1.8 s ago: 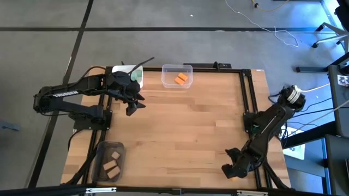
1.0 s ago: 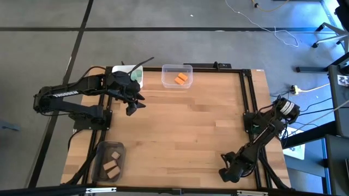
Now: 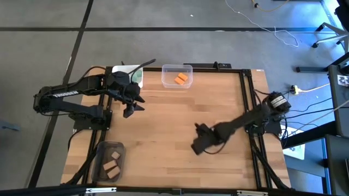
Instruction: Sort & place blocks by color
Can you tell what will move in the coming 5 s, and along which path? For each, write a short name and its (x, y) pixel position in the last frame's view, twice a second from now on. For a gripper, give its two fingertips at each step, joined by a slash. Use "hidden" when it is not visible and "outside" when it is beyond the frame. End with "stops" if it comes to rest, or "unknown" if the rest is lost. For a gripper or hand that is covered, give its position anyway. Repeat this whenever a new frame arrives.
robot's left gripper: (144, 102)/(144, 109) (145, 103)/(143, 110) (149, 94)/(149, 102) (154, 87)/(155, 94) (156, 87)/(158, 93) (150, 79)/(155, 85) (134, 74)/(141, 77) (134, 75)/(140, 79) (135, 75)/(135, 76) (117, 78)/(117, 78) (96, 84)/(96, 84)
robot's right gripper: (201, 145)/(205, 143) (183, 105)/(186, 102) (181, 77)/(184, 74) (181, 76)/(183, 73) (182, 80)/(184, 77) (180, 81)/(184, 76) (173, 74)/(176, 68) (171, 73)/(172, 67) (179, 71)/(179, 71) (197, 69)/(197, 69) (231, 66)/(231, 66)

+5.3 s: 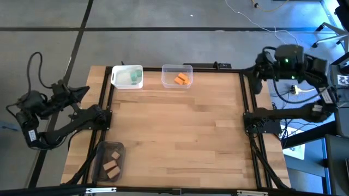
robot's left gripper: (90, 87)/(90, 87) (90, 87)/(90, 87) (89, 86)/(89, 86) (99, 86)/(99, 86) (124, 86)/(124, 86) (135, 92)/(135, 92) (136, 93)/(136, 93) (137, 104)/(137, 104) stops
robot's right gripper: (239, 72)/(239, 72) (246, 85)/(246, 85) (242, 91)/(242, 91) (241, 89)/(241, 89) (225, 93)/(225, 93) (220, 98)/(220, 98) stops

